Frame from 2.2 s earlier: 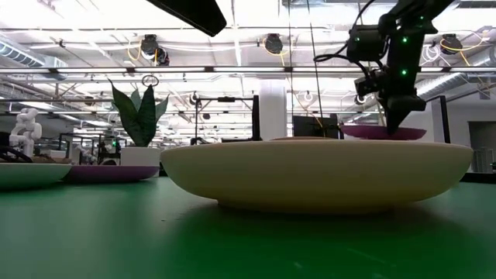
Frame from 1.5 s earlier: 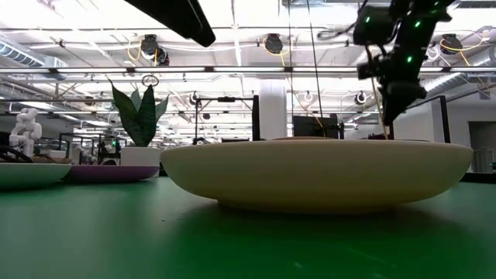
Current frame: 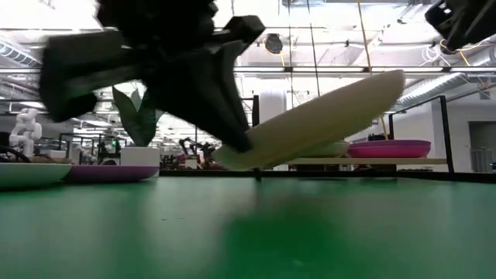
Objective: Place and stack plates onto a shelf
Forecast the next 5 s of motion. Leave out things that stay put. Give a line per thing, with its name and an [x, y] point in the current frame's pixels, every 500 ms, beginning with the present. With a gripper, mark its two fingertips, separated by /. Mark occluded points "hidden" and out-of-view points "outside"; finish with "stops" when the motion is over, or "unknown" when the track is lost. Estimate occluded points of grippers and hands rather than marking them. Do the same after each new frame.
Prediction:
beige plate: [310, 122] [318, 97] [325, 72] [323, 59] [311, 70] [307, 90] [307, 105] [306, 118] [307, 130] [308, 135] [308, 139]
robot's left gripper: [250, 142]/[249, 143] [310, 77]/[310, 77] [317, 70]/[317, 70] [312, 64]/[312, 64] [303, 73]/[303, 74] [302, 94]/[302, 94] [300, 101]/[300, 101] [300, 119]/[300, 120] [296, 118]/[296, 121] [289, 73]/[290, 78] [229, 27]/[225, 22]
robot's right gripper: [472, 31]/[453, 42] outside outside outside outside outside outside outside outside outside outside

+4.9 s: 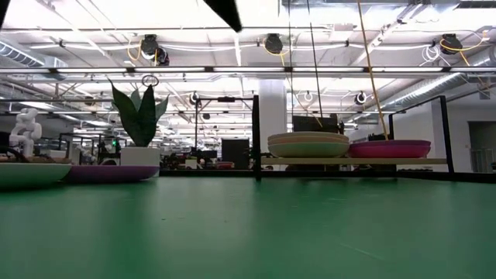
pale blue-grey plate: hidden hidden hidden hidden hidden hidden [467, 98] [398, 48] [370, 63] [368, 98] [375, 111]
robot's left gripper: [241, 33]/[239, 29] outside [125, 47]/[105, 39] [105, 58]/[83, 53] [97, 56]/[74, 50] [91, 53]/[68, 46] [54, 29]/[23, 17] [13, 69]/outside outside stops
robot's right gripper: outside outside outside outside outside outside outside [412, 28]/[412, 28] [375, 50]/[375, 50] [371, 90]/[371, 90] [375, 107]/[375, 107]

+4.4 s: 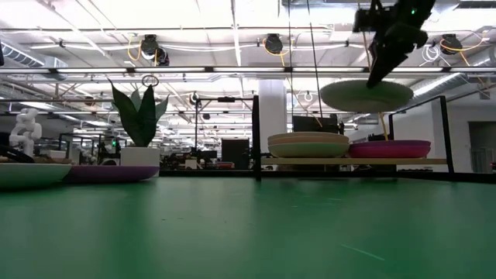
pale blue-grey plate: [367, 95] [374, 108] [381, 121] [385, 129] [388, 132] [386, 128] [391, 143] stops
mint green plate: [3, 175] [3, 175] [3, 175] [3, 175] [3, 175] [3, 175] [3, 175] [3, 175] [6, 175] [12, 168] [82, 101]
robot's left gripper: outside outside outside outside outside outside outside outside outside outside [8, 89]/[7, 89]
robot's right gripper: [369, 85]/[369, 85] [376, 105]/[376, 105] [380, 113]/[380, 113] [383, 124]/[383, 124] [387, 124]/[387, 124] [385, 106]/[385, 106] [382, 109]/[382, 106] [377, 79]/[375, 82] [375, 73]/[371, 77] [368, 56]/[363, 63] [368, 47]/[361, 54]

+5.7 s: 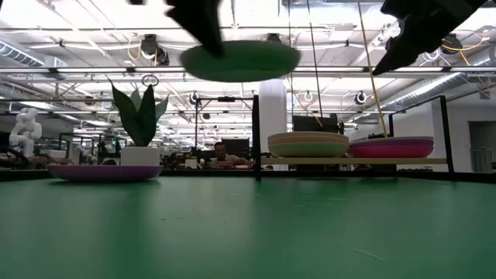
mint green plate: [240, 61] [285, 47] [310, 56] [310, 90] [302, 114] [300, 122] [303, 127] [306, 132] stops
robot's left gripper: [221, 58]/[221, 58] [287, 46]/[287, 46] [309, 49]/[309, 49] [312, 87]/[312, 87] [305, 117]/[305, 117] [303, 117]/[303, 118] [299, 115]/[302, 119] [294, 81]/[298, 83] [258, 85]/[258, 84] [222, 91]/[219, 91] [148, 122]/[146, 125]
robot's right gripper: [379, 65]/[374, 72] [391, 63]/[386, 70] [400, 47]/[393, 57] [402, 47]/[394, 57] [402, 48]/[394, 58] [402, 48]/[394, 58] [402, 48]/[394, 58] [400, 46]/[391, 56] [400, 50]/[391, 58] [400, 51]/[390, 59] [391, 49]/[382, 57]

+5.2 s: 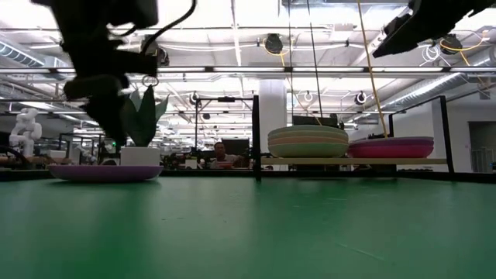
purple plate: [105, 173] [111, 170] [117, 167] [161, 136] [197, 114] [202, 126] [217, 129] [258, 114] [299, 99] [322, 77] [346, 96]
robot's left gripper: [128, 142]/[125, 146] [93, 179]/[89, 185] [100, 177]/[99, 177] [130, 133]/[129, 133] [147, 113]/[145, 113] [142, 122]/[140, 123] [160, 121]/[153, 123] [209, 86]/[185, 99] [215, 59]/[216, 74] [212, 74]/[226, 81] [213, 83]/[228, 87]
robot's right gripper: [384, 47]/[375, 54] [375, 46]/[364, 51] [361, 48]/[351, 52] [330, 79]/[319, 79] [298, 107]/[285, 102] [289, 117]/[276, 110] [290, 143]/[289, 142] [298, 124]/[298, 124] [340, 100]/[340, 100] [343, 76]/[343, 76] [356, 92]/[356, 92]

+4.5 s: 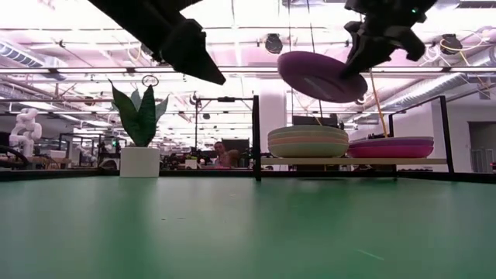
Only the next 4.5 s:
purple plate: [322, 77] [346, 96] [365, 114] [378, 127] [383, 131] [389, 136] [391, 137] stops
robot's left gripper: [212, 74]/[226, 81] [213, 83]/[228, 87] [208, 90]/[222, 95] [204, 94]/[218, 99] [205, 94]/[218, 99] [204, 94]/[218, 99] [205, 79]/[211, 76] [173, 69]/[174, 67] [149, 78]/[149, 75] [135, 106]/[134, 104]
robot's right gripper: [343, 76]/[343, 76] [356, 92]/[356, 92] [369, 116]/[369, 115] [384, 126]/[384, 126] [389, 134]/[389, 134] [385, 135]/[385, 133] [360, 107]/[360, 107] [338, 60]/[336, 63] [343, 71]/[343, 71] [360, 98]/[360, 98]

